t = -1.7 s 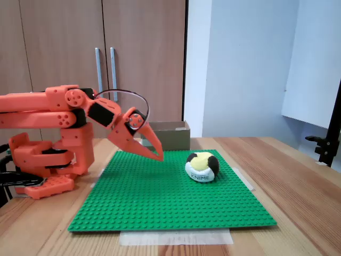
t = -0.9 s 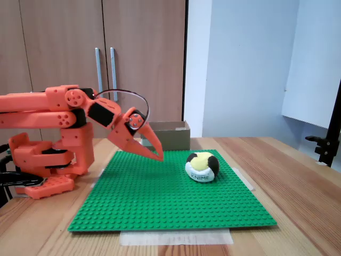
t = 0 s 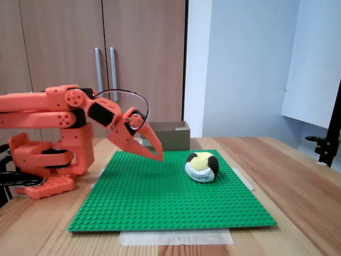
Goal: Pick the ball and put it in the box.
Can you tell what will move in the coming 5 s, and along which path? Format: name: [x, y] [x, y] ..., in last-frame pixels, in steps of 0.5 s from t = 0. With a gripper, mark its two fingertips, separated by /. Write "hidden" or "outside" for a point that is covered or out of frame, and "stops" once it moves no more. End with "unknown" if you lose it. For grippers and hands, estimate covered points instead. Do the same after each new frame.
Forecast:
gripper: [158, 173]/[158, 173] [158, 172]/[158, 172] [158, 172]/[158, 172] [158, 173]/[158, 173] [161, 166]/[161, 166] [163, 159]/[163, 159] [168, 150]/[168, 150] [176, 146]/[176, 146] [183, 147]/[184, 146] [192, 149]/[196, 148] [193, 156]/[201, 155]

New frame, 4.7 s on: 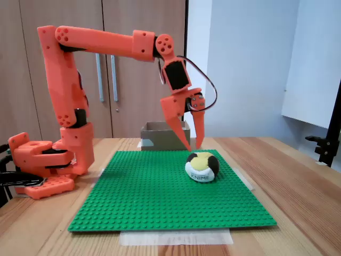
yellow, black and white ball: [202, 167] [202, 167] [202, 167] [203, 167] [203, 168] [203, 168] [203, 168] [202, 166] [199, 164] [201, 153] [204, 139]
gripper: [194, 152]/[199, 150] [194, 157]/[205, 155] [191, 161]/[218, 156] [193, 164]/[219, 160] [196, 167]/[217, 163] [197, 170]/[213, 167] [198, 171]/[212, 168] [201, 165]/[205, 164] [199, 162]/[201, 161] [201, 152]/[202, 151] [205, 136]/[207, 135]

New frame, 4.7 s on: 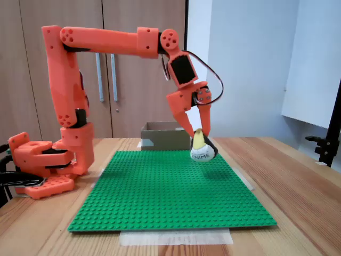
yellow, black and white ball: [203, 147] [206, 131] [196, 116] [180, 108] [167, 101] [164, 101] [165, 109] [166, 114] [166, 119] [167, 123] [167, 129]
gripper: [203, 144]/[205, 143] [205, 127]/[207, 126] [195, 112]/[196, 111] [178, 100]/[179, 100] [164, 98]/[165, 97] [163, 99]/[164, 98] [165, 105]/[166, 104] [166, 114]/[167, 113] [167, 118]/[168, 117] [166, 121]/[167, 121] [166, 122]/[169, 119]

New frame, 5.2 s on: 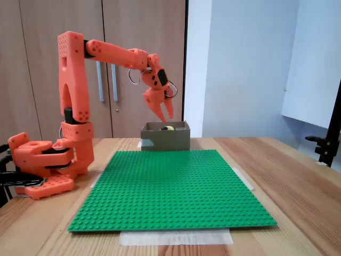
gripper: [166, 122]/[171, 118] [163, 113]/[165, 111] [165, 107]/[165, 107] [176, 105]/[176, 105] [178, 116]/[178, 116] [171, 135]/[171, 135] [165, 157]/[165, 156] [162, 166]/[162, 166] [162, 169]/[162, 169] stops

